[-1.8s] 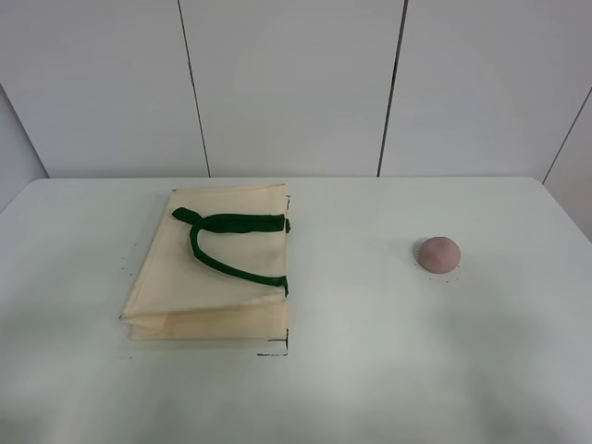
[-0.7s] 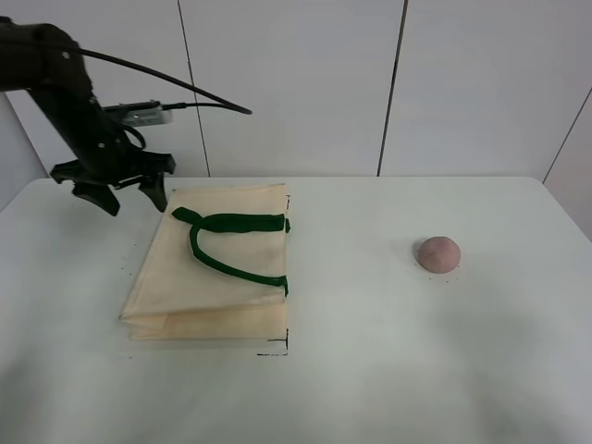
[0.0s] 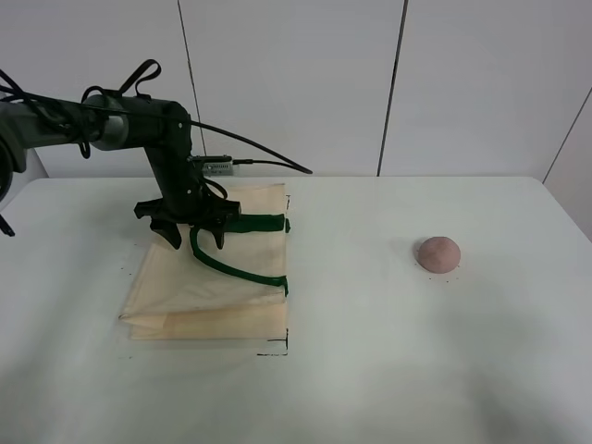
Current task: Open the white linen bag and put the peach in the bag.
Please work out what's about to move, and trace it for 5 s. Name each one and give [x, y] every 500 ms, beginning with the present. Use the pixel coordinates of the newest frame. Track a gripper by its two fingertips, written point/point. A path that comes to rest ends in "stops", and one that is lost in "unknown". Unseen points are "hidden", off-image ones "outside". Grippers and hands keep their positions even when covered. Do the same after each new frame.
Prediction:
white linen bag with green handles: [215, 264] [215, 264] [215, 264] [214, 260] [215, 250] [216, 241] [216, 234] stops
left gripper: [177, 249]/[220, 249] [179, 256]/[221, 257] [192, 257]/[201, 257] [192, 205]/[199, 203] [182, 157]/[190, 157] [172, 109]/[182, 110] [165, 72]/[176, 75] stops
right gripper: outside outside outside outside outside outside [436, 223]/[492, 215] [410, 262]/[465, 254] [412, 261]/[465, 256] [415, 254]/[468, 250] [429, 262]/[453, 249]

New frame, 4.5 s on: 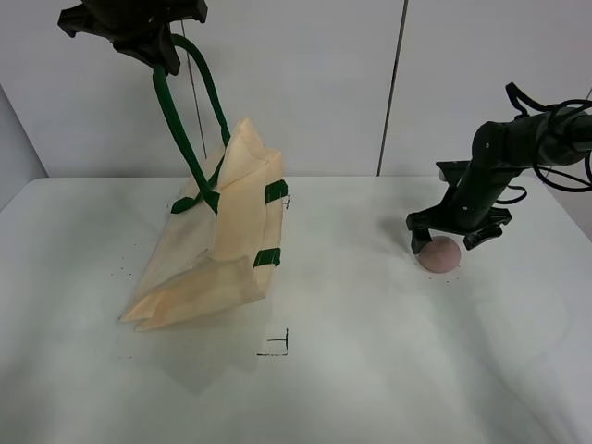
white linen bag with green handles: [216, 234] [217, 234] [222, 225] [222, 225] [224, 226] stops
pink peach: [438, 254] [441, 252] [406, 165] [277, 149] [248, 190] [219, 231] [214, 241] stops
left gripper: [165, 72]/[176, 75] [164, 72]/[175, 74] [155, 56]/[168, 59] stops
right gripper: [415, 253]/[468, 250] [428, 258]/[452, 245] [394, 169]/[421, 155] [266, 153]/[293, 140] [261, 169]/[299, 159] [255, 185]/[305, 179] [322, 178]/[375, 174] [407, 165]/[462, 161] [464, 168]/[533, 164] [549, 319]/[583, 317] outside

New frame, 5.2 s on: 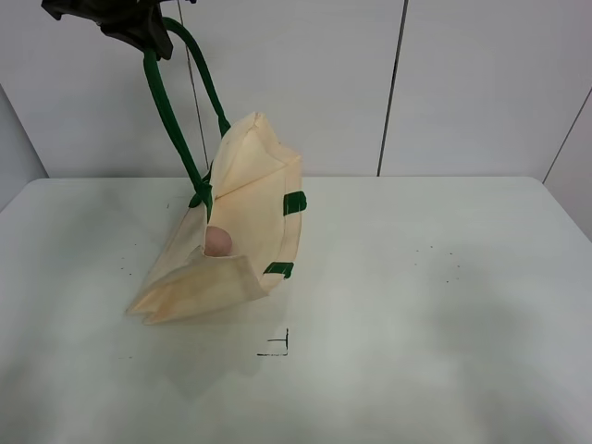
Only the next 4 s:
white linen bag with green handles: [228, 228] [228, 228] [232, 244] [236, 259] stops
left gripper: [156, 57]/[169, 60] [158, 60]/[170, 63] [187, 131]/[201, 132] [213, 199]/[229, 198] [147, 195]/[193, 197] [81, 190]/[133, 188] [28, 232]/[62, 229] [0, 289]/[6, 285] outside

